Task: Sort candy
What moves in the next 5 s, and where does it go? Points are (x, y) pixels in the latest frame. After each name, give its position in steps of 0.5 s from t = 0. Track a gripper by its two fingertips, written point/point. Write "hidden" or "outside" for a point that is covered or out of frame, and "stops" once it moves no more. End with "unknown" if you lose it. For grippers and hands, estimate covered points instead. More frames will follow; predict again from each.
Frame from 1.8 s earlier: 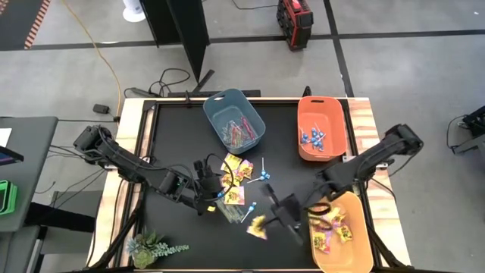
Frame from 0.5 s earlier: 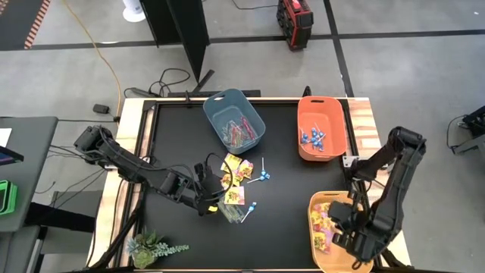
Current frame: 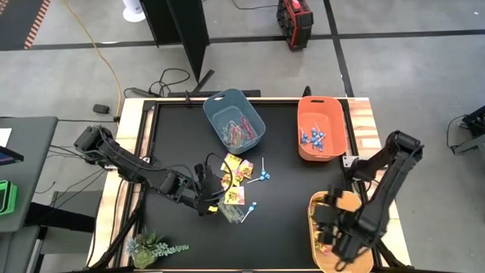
blue lollipop: (249, 212) (249, 212) (249, 212) (249, 212) hidden hidden (246, 213) (263, 189) (295, 152) (315, 133) (321, 140)
robot's right gripper: (311, 216)/(315, 201) (275, 194)/(276, 179) (262, 194)/(261, 182) (253, 218)/(249, 205) (251, 217)/(248, 208) (252, 214)/(252, 211) (251, 215)/(250, 212) (260, 199)/(259, 195) (295, 151)/(296, 148) (315, 134)/(318, 132) (306, 138)/(318, 131)

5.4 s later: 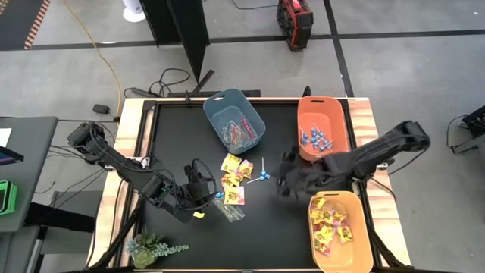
blue lollipop: (258, 179) hidden hidden hidden hidden (255, 211) (255, 211) (256, 212) (255, 217) (261, 234) hidden
robot's right gripper: (267, 171)/(271, 157) (262, 187)/(262, 177) (261, 184)/(261, 176) (260, 193)/(260, 193) (260, 204)/(260, 203) (266, 214)/(265, 202) (264, 215)/(263, 206) (264, 215)/(263, 211) (263, 217)/(262, 215) (266, 234)/(264, 231) (268, 187)/(268, 184)

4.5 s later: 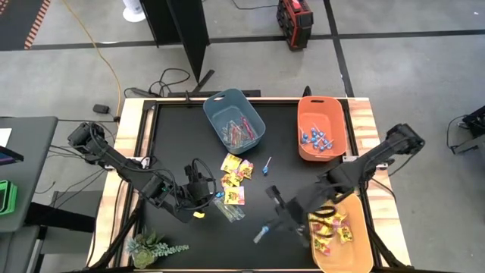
blue lollipop: (261, 234) hidden hidden hidden (318, 136) stops
yellow candy packet: (234, 196) (234, 196) (234, 196) (234, 196) (234, 196) (234, 196) (234, 196) (234, 198) (235, 199) (266, 207) (309, 216)
robot's right gripper: (266, 234)/(264, 231) (268, 187)/(268, 184) (304, 144)/(306, 142) (312, 140)/(321, 135) (275, 161)/(283, 148) (259, 191)/(262, 176) (241, 204)/(242, 189) (234, 203)/(235, 190) (238, 196)/(238, 196) (261, 214)/(261, 214) (318, 218)/(318, 218)

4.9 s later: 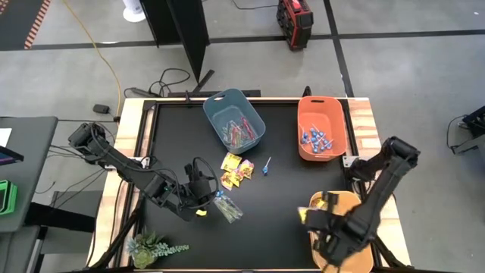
yellow candy packet: (307, 215) (317, 217) (325, 218) hidden hidden hidden hidden hidden hidden hidden hidden
robot's left gripper: (216, 180)/(219, 191) (216, 180)/(219, 191) (216, 180)/(219, 191) (222, 196)/(222, 207) (209, 192)/(210, 202) (207, 191)/(208, 201) (207, 189)/(208, 199) (204, 190)/(204, 200) (205, 190)/(206, 200) (208, 194)/(208, 194) (217, 190)/(217, 190)
robot's right gripper: (310, 217)/(310, 217) (334, 217)/(335, 216) (326, 222)/(334, 210) (285, 213)/(289, 198) (262, 206)/(264, 190) (264, 209)/(265, 193) (264, 210)/(265, 193) (264, 210)/(265, 194) (263, 209)/(265, 193) (263, 209)/(265, 193) (270, 214)/(271, 197)

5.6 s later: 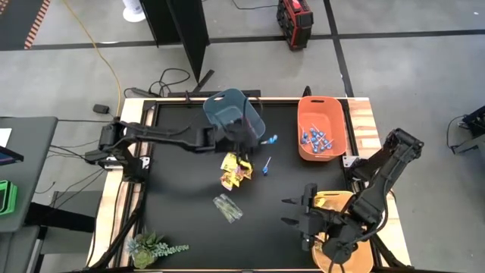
blue lollipop: (270, 140) (292, 126) (309, 124) (310, 133) (308, 136) (308, 136) (308, 136) (308, 136) (308, 136) (308, 136) hidden
robot's left gripper: (262, 145)/(262, 145) (283, 131)/(283, 131) (305, 129)/(305, 129) (307, 127)/(308, 132) (289, 126)/(291, 139) (273, 129)/(274, 137) (231, 146)/(231, 146) (218, 155)/(218, 156) (217, 162)/(217, 162) stops
robot's right gripper: (281, 219)/(282, 201) (280, 205)/(284, 188) (284, 200)/(289, 183) (284, 200)/(289, 183) (286, 203)/(290, 186) (287, 207)/(292, 190) (275, 199)/(278, 181) (268, 188)/(265, 173) (267, 178)/(265, 169) (266, 176)/(264, 169) (266, 171)/(266, 171)

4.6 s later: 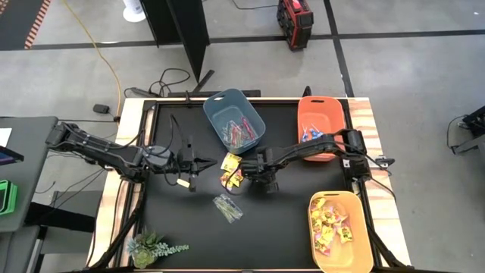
yellow candy packet: hidden hidden (246, 169) (246, 169) (246, 169) (246, 169) (246, 169) (244, 174) (266, 177) (315, 207) (326, 220)
yellow candy packet: (236, 178) (236, 178) (236, 178) (236, 178) (236, 178) (236, 178) (236, 178) (238, 185) (238, 190) stops
robot's right gripper: (266, 175)/(265, 170) (268, 170)/(268, 170) (292, 140)/(292, 140) (315, 126)/(315, 125) (298, 135)/(305, 123) (256, 178)/(257, 163) (248, 182)/(248, 168) (250, 178)/(250, 175) (266, 180)/(266, 179) (316, 205)/(316, 204) (342, 215)/(343, 212)

